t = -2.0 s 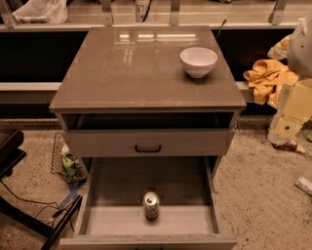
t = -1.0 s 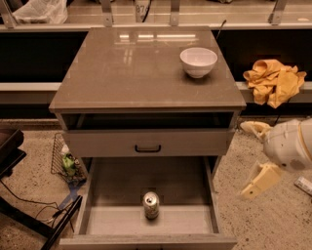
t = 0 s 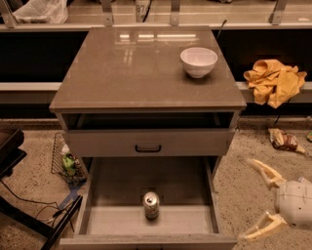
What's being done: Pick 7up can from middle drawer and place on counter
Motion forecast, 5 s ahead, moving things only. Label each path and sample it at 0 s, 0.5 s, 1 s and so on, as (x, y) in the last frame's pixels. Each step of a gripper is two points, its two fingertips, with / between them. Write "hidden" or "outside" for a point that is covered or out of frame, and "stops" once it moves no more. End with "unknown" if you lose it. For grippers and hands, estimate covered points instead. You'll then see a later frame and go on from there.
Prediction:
robot gripper: (247, 161)/(239, 238) (242, 163)/(233, 237) (221, 169)/(212, 233) (208, 169)/(199, 229) (196, 170)/(187, 224) (187, 170)/(179, 221) (179, 171)/(171, 221) (166, 172)/(160, 221) (157, 178)/(153, 218) (151, 188)/(148, 214) (147, 193)/(145, 213)

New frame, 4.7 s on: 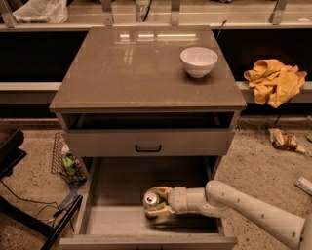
7up can: (151, 205) (150, 205) (149, 204) (148, 199) (146, 187) (145, 176) (139, 156) (131, 135) (128, 131) (123, 102) (118, 74)
robot gripper: (149, 191)/(147, 212) (147, 193)/(145, 213) (146, 191)/(144, 213) (145, 185)/(142, 208) (144, 173)/(140, 196) (142, 160)/(137, 183) (136, 139)/(131, 164) (128, 118)/(121, 142) (125, 114)/(118, 137) (120, 86)/(111, 104) (115, 59)/(105, 73)

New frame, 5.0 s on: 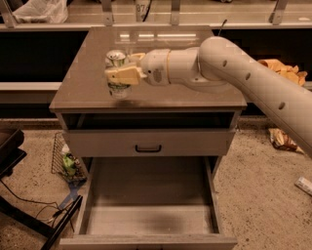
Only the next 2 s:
7up can: (118, 74) (115, 67) (113, 64) (110, 65) (108, 65)
robot gripper: (115, 59)/(105, 73) (112, 53)/(103, 65) (110, 52)/(101, 63) (108, 53)/(99, 64) (106, 55)/(97, 65)

